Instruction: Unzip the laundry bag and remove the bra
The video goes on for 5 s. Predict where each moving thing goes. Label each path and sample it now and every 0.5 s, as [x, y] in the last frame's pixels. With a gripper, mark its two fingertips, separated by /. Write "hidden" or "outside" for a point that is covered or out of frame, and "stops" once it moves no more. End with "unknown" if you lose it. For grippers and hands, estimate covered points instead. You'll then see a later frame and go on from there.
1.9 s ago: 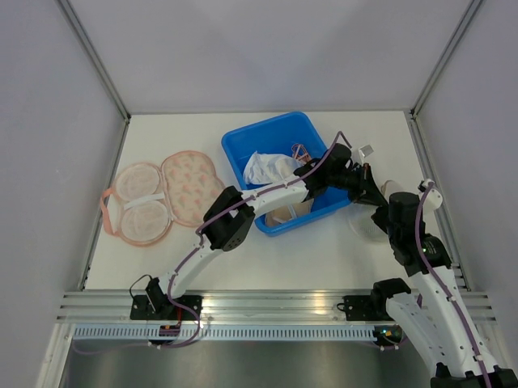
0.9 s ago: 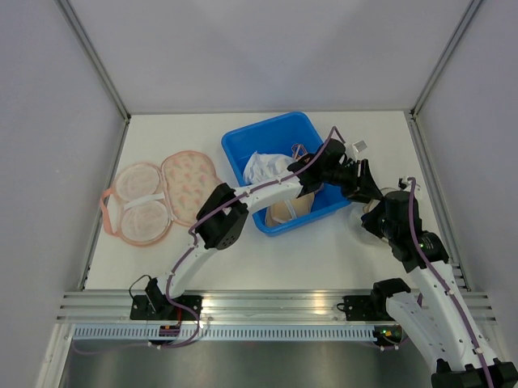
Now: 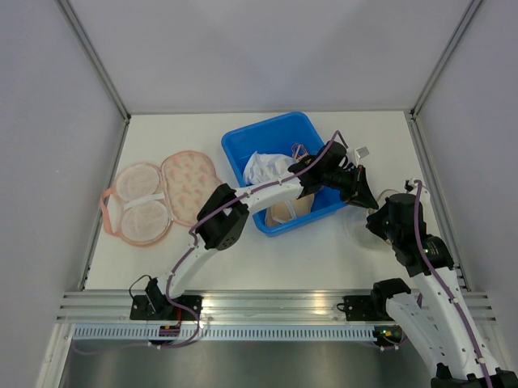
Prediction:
robot's left gripper: [378, 209]/[378, 208] [385, 202]/[385, 202] [383, 190]/[384, 189] [360, 172]/[372, 168] [357, 194]/[371, 192] [362, 210]/[375, 208] [377, 211]/[377, 211] [380, 197]/[380, 197] [371, 192]/[381, 188] [360, 191]/[374, 189] [373, 211]/[374, 211]
robot's right gripper: [369, 218]/[369, 218] [372, 219]/[372, 219] [369, 220]/[369, 220] [364, 214]/[364, 214] [367, 209]/[367, 209] [365, 210]/[365, 210] [368, 218]/[368, 218] [382, 223]/[382, 223] [380, 223]/[380, 223] [374, 214]/[374, 214] [371, 217]/[371, 217]

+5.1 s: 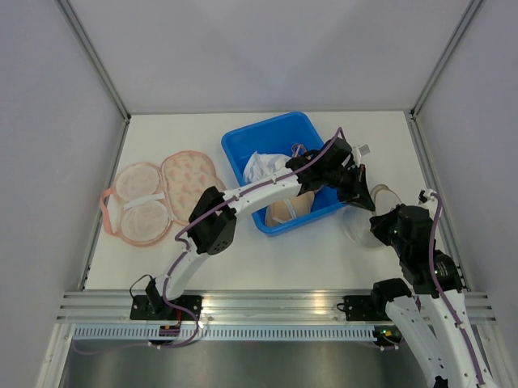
robot's left gripper: [374, 209]/[374, 209] [371, 193]/[371, 193] [362, 200]/[372, 198] [369, 210]/[378, 208] [384, 201]/[384, 201] [377, 187]/[377, 187] [365, 193]/[373, 190] [358, 192]/[368, 190] [358, 205]/[368, 203] [364, 205]/[373, 203] [370, 203]/[373, 202]
robot's right gripper: [372, 219]/[372, 219] [377, 226]/[377, 226] [374, 222]/[374, 222] [371, 217]/[371, 217] [375, 218]/[375, 218] [379, 227]/[379, 227] [378, 224]/[378, 224] [373, 218]/[373, 218] stops

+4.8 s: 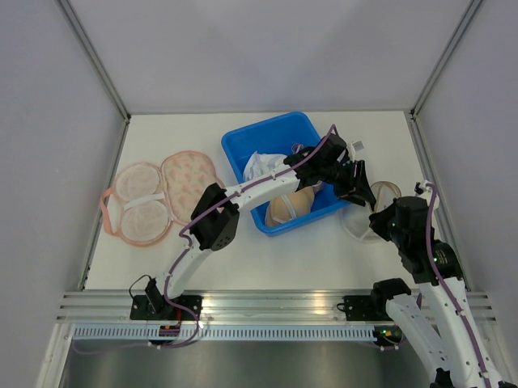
robot's left gripper: [366, 205]/[375, 202] [376, 201]/[376, 201] [371, 192]/[371, 192] [356, 201]/[366, 198] [361, 210]/[372, 207] [372, 207]/[372, 207] [367, 199]/[367, 199] [369, 196]/[369, 196] [369, 201]/[369, 201] stops
robot's right gripper: [371, 216]/[371, 216] [370, 219]/[370, 219] [373, 224]/[373, 224] [373, 224]/[373, 224] [371, 222]/[371, 222] [370, 222]/[370, 222] [373, 229]/[373, 229] [370, 218]/[378, 223] [369, 197]/[379, 202] [373, 198]/[381, 203] [383, 205]/[383, 205]

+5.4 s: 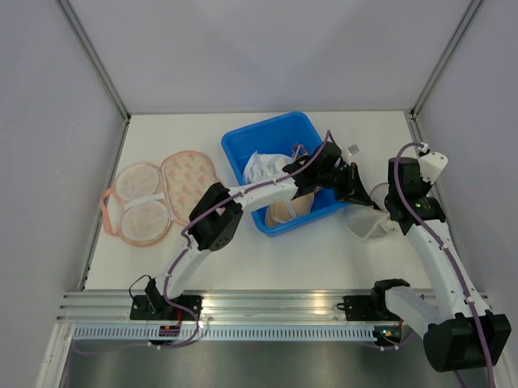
white mesh laundry bag: [375, 214] [380, 203] [378, 204] [377, 207] [378, 203] [377, 205] [375, 212] [374, 218] [373, 222] [372, 225] [373, 228]
robot's left gripper: [372, 204]/[372, 204] [381, 200]/[387, 200] [377, 177]/[387, 177] [366, 186]/[377, 187] [374, 180]/[385, 182] [372, 191]/[382, 193] [374, 212]/[383, 214] [365, 224]/[374, 227] [371, 216]/[382, 219] [364, 227]/[375, 231] [366, 237]/[376, 242]
robot's right gripper: [412, 191]/[412, 191] [428, 163]/[428, 163] [405, 180]/[405, 180] [423, 190]/[423, 190] [417, 176]/[417, 176] [402, 179]/[402, 179] [412, 193]/[412, 193] [408, 189]/[408, 189] [409, 194]/[409, 194] [416, 201]/[416, 201] [417, 203]/[417, 203]

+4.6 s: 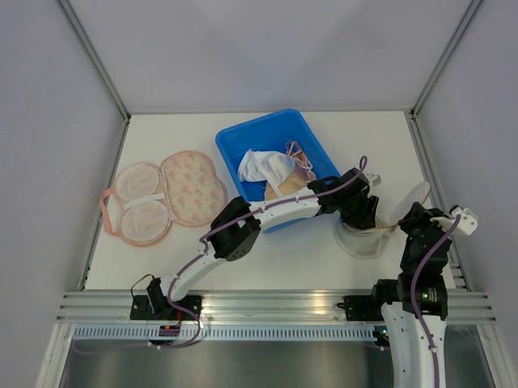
white mesh laundry bag: [372, 226] [373, 229] [374, 230] [373, 232] [373, 233] [373, 233] [372, 234] [373, 232] [373, 231] [373, 235] [374, 236]
robot's left gripper: [364, 228]/[375, 232] [366, 240]/[376, 244] [368, 244]/[378, 249] [365, 244]/[377, 251] [370, 246]/[370, 246] [377, 221]/[377, 221] [375, 211]/[375, 211] [365, 226]/[371, 230] [356, 239]/[369, 246] [357, 244]/[372, 252] [363, 248]/[363, 248]
robot's right gripper: [416, 202]/[416, 202] [418, 203]/[418, 203] [420, 203]/[420, 203] [410, 203]/[410, 203] [408, 205]/[408, 205] [410, 207]/[410, 207] [410, 209]/[410, 209] [409, 207]/[409, 207] [409, 203]/[409, 203] [406, 208]/[406, 208] [405, 211]/[405, 211]

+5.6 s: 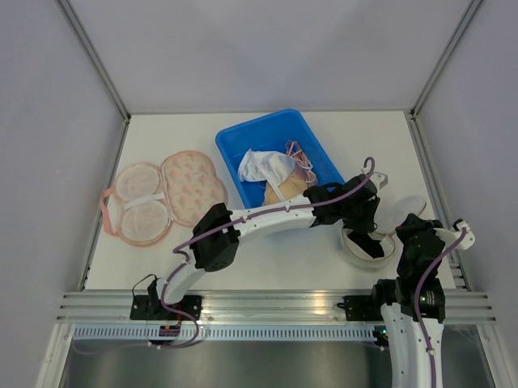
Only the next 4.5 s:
robot's left gripper: [373, 230]/[373, 230] [371, 214]/[371, 214] [370, 226]/[375, 228] [354, 247]/[367, 254] [354, 250]/[371, 259] [363, 256]/[363, 256] [368, 242]/[368, 242] [366, 226]/[366, 226] [384, 201]/[384, 201] [396, 168]/[396, 168]

